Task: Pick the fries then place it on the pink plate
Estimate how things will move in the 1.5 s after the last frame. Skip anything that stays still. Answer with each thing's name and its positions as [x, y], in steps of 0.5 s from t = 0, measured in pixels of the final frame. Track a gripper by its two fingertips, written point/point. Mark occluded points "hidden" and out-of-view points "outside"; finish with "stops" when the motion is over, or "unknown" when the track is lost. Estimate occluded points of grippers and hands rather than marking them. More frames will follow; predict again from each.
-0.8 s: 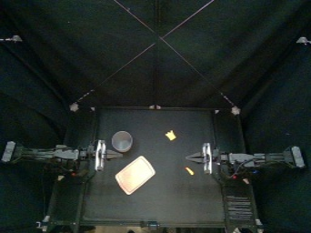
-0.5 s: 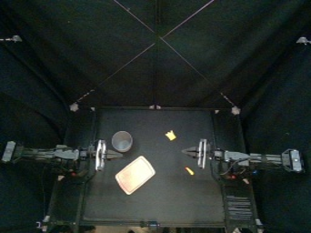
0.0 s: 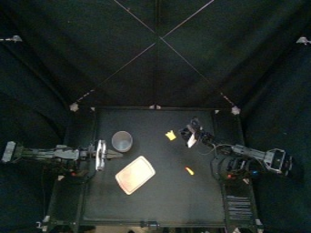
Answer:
right gripper: [182, 138]/[179, 131] [172, 142]/[169, 137] stops

